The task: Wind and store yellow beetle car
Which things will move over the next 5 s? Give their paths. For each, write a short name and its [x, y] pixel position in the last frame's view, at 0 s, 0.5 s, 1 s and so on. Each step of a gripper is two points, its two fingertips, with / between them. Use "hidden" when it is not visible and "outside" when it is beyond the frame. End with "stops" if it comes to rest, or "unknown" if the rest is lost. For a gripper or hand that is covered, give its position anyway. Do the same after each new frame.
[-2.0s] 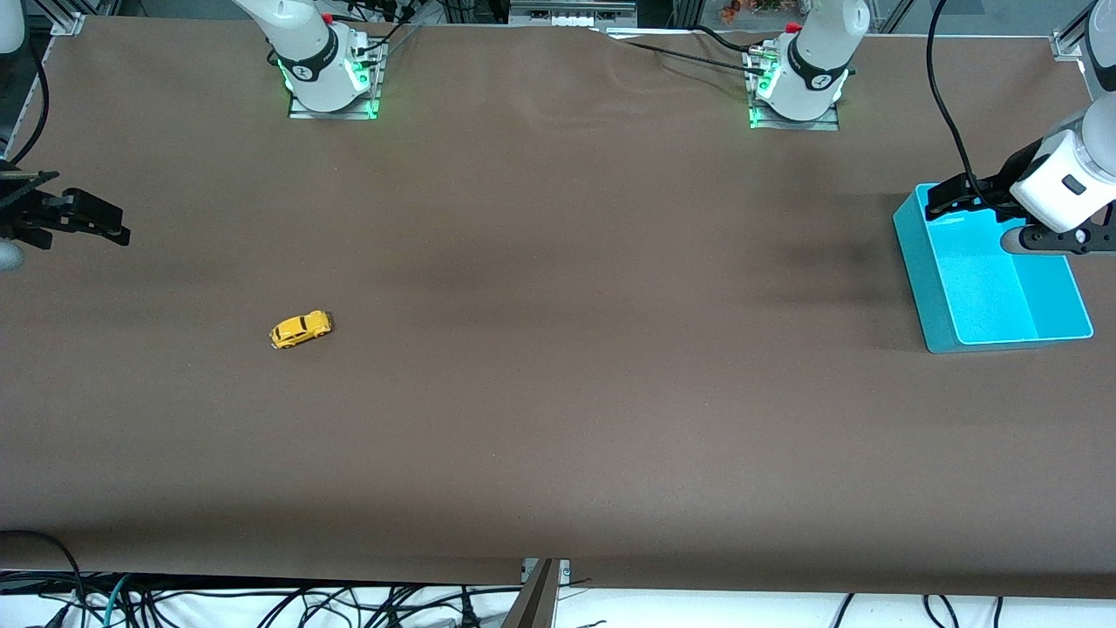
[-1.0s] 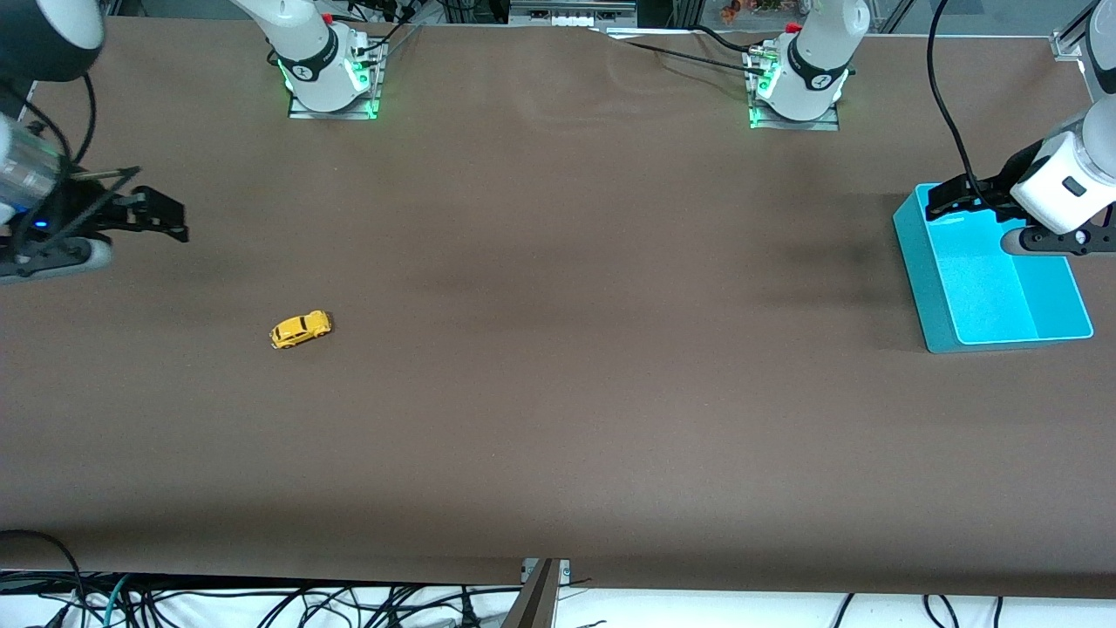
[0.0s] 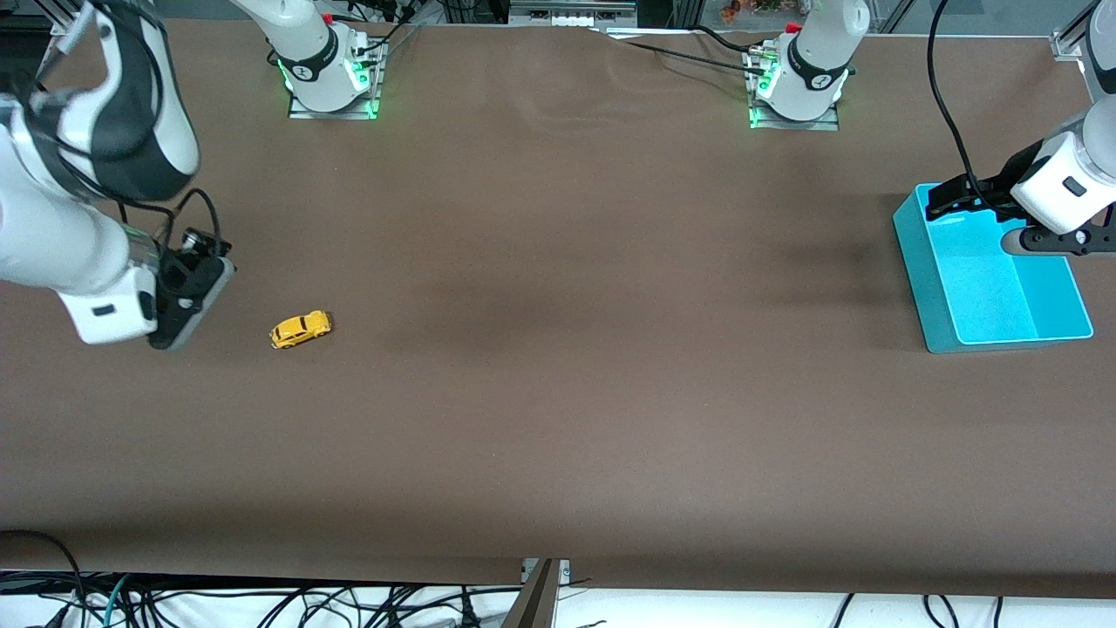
yellow beetle toy car: [302, 328] [302, 328] [302, 328] [302, 328] [302, 328] [294, 324] [286, 321] [252, 321] [211, 316] [248, 312] [388, 305]
robot's left gripper: [931, 213]/[994, 214] [930, 213]/[994, 214] [930, 213]/[994, 214] [930, 214]/[993, 214] [928, 214]/[992, 214] [929, 213]/[992, 214] [918, 207]/[985, 210] [902, 201]/[969, 208] [901, 200]/[968, 207] [907, 201]/[975, 207] [929, 204]/[995, 207]
robot's right gripper: [191, 319]/[227, 269] [248, 344]/[260, 294] [276, 349]/[276, 304] [287, 356]/[281, 314] [291, 351]/[285, 316] [294, 336]/[291, 318] [276, 331]/[277, 312] [239, 331]/[242, 312] [187, 324]/[191, 305] [180, 333]/[186, 302] [153, 344]/[163, 299]

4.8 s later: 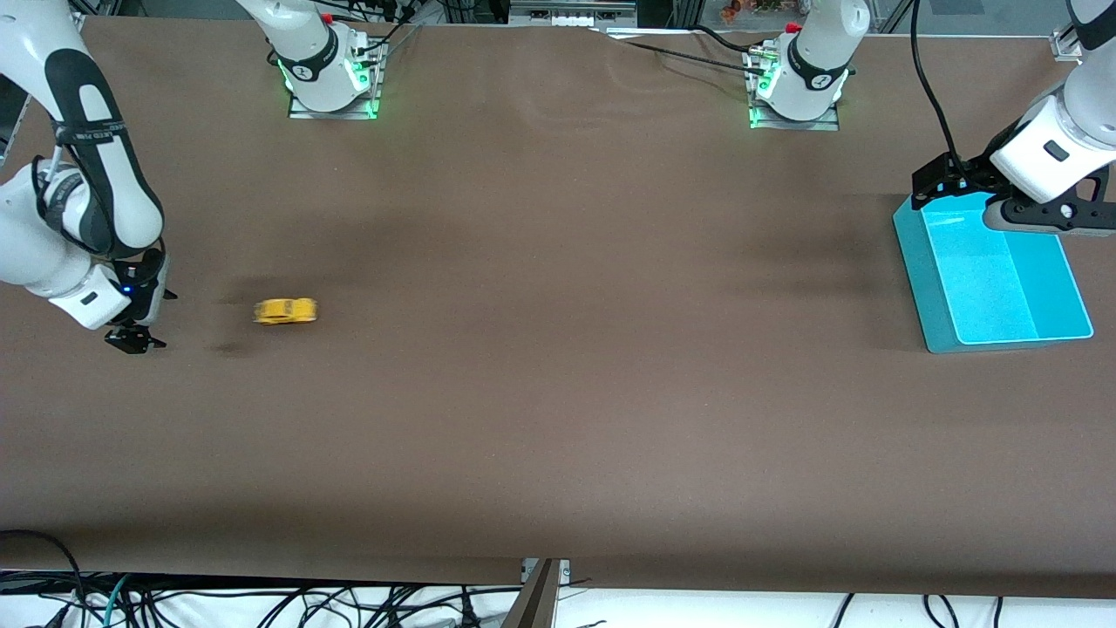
yellow beetle toy car: [286, 310] [510, 298] [743, 280] [878, 270] [874, 269] [874, 269] [874, 269] [874, 269] [874, 270] [878, 279] [905, 281]
robot's left gripper: [917, 203]/[984, 207] [942, 205]/[1008, 204] [936, 210]/[1000, 210] [919, 213]/[980, 217] [908, 224]/[963, 233] [878, 237]/[923, 257] [873, 238]/[905, 271] [873, 254]/[889, 294] [869, 253]/[879, 284] [871, 269]/[877, 289] [899, 271]/[905, 294]
robot's right gripper: [160, 344]/[170, 300] [146, 346]/[158, 301] [123, 358]/[154, 310] [132, 349]/[180, 309] [134, 310]/[192, 286] [142, 298]/[204, 280] [93, 292]/[164, 275] [58, 261]/[133, 248] [70, 250]/[143, 244] stops

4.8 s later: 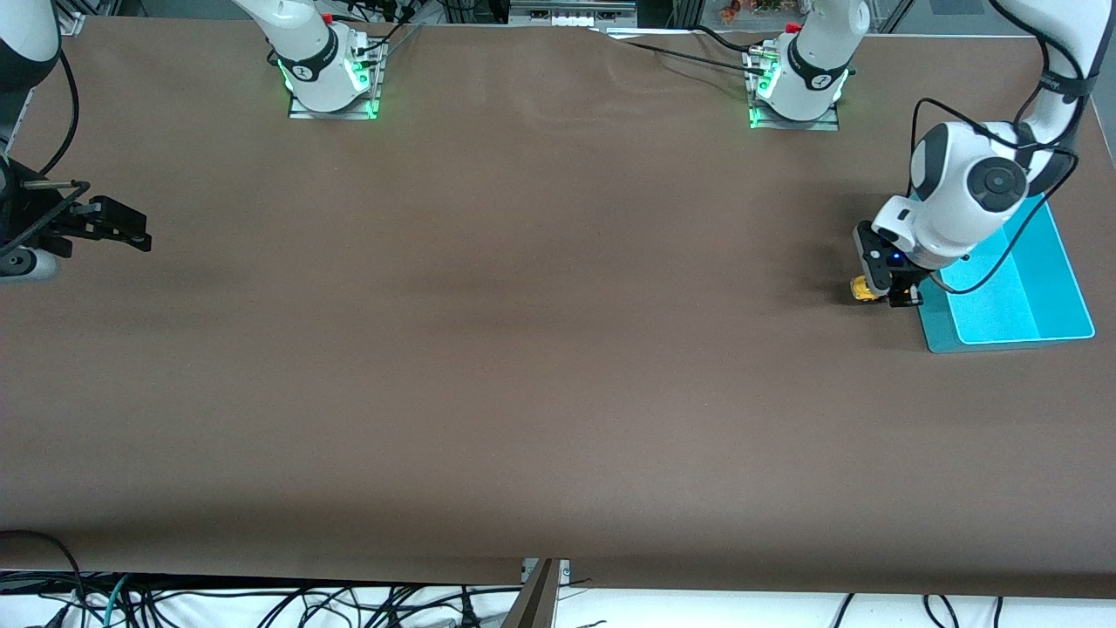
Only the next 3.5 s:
yellow beetle toy car: [881, 288] [930, 273] [941, 263] [951, 253] stops
robot's left gripper: [878, 278]/[884, 298] [941, 261]/[945, 286] [978, 240]/[982, 263] [954, 237]/[958, 258] [957, 227]/[966, 269] [1015, 239]/[1033, 289] [992, 231]/[1048, 271] [951, 206]/[1021, 211]

